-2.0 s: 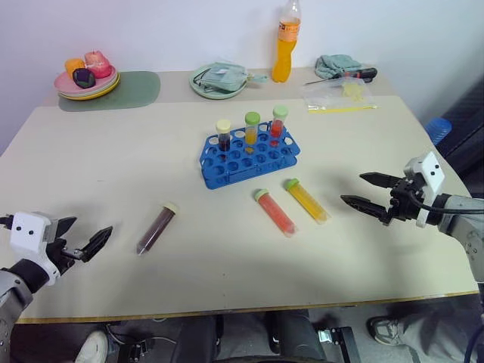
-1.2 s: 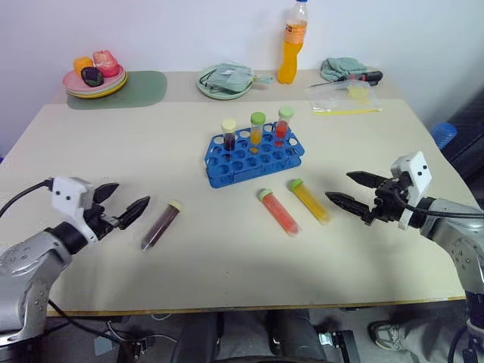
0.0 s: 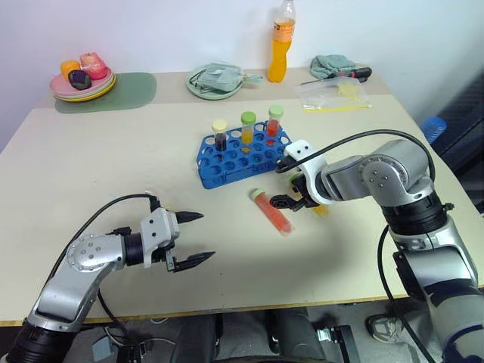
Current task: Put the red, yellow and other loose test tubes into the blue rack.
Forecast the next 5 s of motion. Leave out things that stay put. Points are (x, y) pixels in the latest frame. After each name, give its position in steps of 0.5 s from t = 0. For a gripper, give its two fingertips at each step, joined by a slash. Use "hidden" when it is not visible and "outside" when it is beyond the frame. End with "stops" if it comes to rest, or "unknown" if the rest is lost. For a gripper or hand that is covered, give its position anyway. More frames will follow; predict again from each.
red test tube with pale green cap: (271, 212) (270, 213) (274, 192) (284, 138) (296, 124) (291, 127) stops
yellow test tube with green cap: (309, 197) (327, 188) (338, 183) (344, 181) (341, 180) (342, 180) (343, 180) (343, 180) hidden hidden hidden
left gripper: (204, 216)/(216, 252) (203, 218)/(215, 254) (201, 215)/(215, 249) (198, 207)/(216, 240) (207, 190)/(228, 220) (215, 178)/(239, 205) (217, 174)/(242, 200) (216, 177)/(240, 203) stops
right gripper: (291, 184)/(271, 201) (276, 198)/(256, 211) (276, 179)/(257, 190) (288, 125)/(275, 131) (303, 115)/(288, 114) (300, 117)/(284, 116) (301, 116)/(280, 117) (307, 113)/(275, 117) (307, 118)/(278, 123) (303, 122)/(275, 124) (300, 123)/(280, 125)

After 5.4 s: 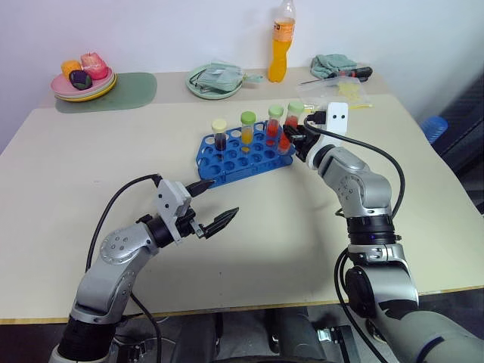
red test tube with pale green cap: (290, 128) (285, 136) (285, 144) (284, 146) (283, 145) (284, 145) (282, 144) hidden (282, 144) stops
yellow test tube with green cap: hidden (343, 180) (343, 180) (342, 180) (341, 180) (343, 180) (266, 190) (248, 130) (251, 133) (253, 136) (254, 140)
left gripper: (216, 181)/(239, 207) (216, 181)/(239, 207) (211, 179)/(234, 206) (222, 189)/(241, 222) (234, 204)/(249, 241) (235, 210)/(250, 247) (221, 196)/(239, 229) (197, 178)/(220, 204) stops
right gripper: (298, 125)/(284, 126) (293, 133)/(279, 134) (304, 140)/(283, 152) (334, 159)/(309, 172) (346, 171)/(327, 180) (342, 172)/(333, 180) (268, 181)/(258, 195) (255, 125)/(239, 128) (258, 126)/(243, 129) (260, 128)/(245, 131) (261, 132)/(246, 137)

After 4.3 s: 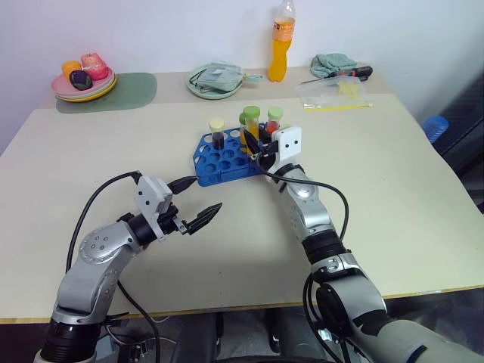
red test tube with pale green cap: (282, 144) (283, 144) (283, 144) (283, 144) (284, 144) (285, 144) (286, 144) (289, 144) stops
yellow test tube with green cap: (253, 134) (254, 139) (255, 145) (255, 150) (254, 151) (254, 150) (255, 150) (258, 150) stops
dark purple test tube with cream cap: (153, 228) (153, 228) (153, 228) (153, 228) (150, 227) (144, 224) (142, 210) (178, 165) (230, 144) (236, 146) (233, 152)
left gripper: (198, 177)/(222, 203) (199, 177)/(223, 203) (199, 178)/(223, 204) (182, 174)/(208, 197) (155, 174)/(180, 191) (147, 193)/(165, 207) (142, 198)/(154, 209) (172, 159)/(185, 164) (222, 137)/(236, 140) (228, 140)/(244, 143) (213, 151)/(235, 159)
right gripper: (259, 126)/(244, 129) (260, 131)/(245, 135) (263, 136)/(244, 140) (267, 142)/(244, 157) (263, 152)/(243, 185) (247, 165)/(234, 202) (234, 174)/(226, 216) (247, 171)/(235, 208) (273, 168)/(254, 198) (278, 169)/(258, 198) (291, 168)/(270, 196)

